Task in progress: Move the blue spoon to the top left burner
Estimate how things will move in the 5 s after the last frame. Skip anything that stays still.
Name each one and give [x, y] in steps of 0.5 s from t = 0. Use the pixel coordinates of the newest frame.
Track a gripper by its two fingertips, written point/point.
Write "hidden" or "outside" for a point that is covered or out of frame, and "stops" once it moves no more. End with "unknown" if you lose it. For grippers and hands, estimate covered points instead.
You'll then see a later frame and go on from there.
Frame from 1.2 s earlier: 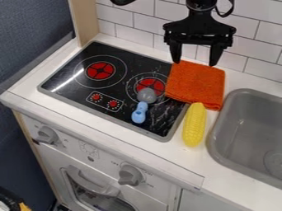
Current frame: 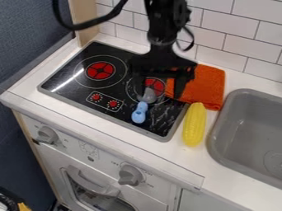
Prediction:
blue spoon with gray bowl: [144, 105] [144, 105] [144, 105] [142, 103] [138, 99] [130, 84] [119, 65] [115, 58] [115, 57] [119, 55] [121, 56]
black robot gripper: [140, 95]/[177, 99] [125, 105]/[162, 109] [119, 112]/[154, 116] [123, 113]/[152, 115] [126, 110]/[148, 110] [125, 97]/[142, 91] [122, 78]/[134, 68] [120, 70]/[129, 59] [120, 68]/[127, 56] [122, 67]/[133, 52] [122, 66]/[138, 50]

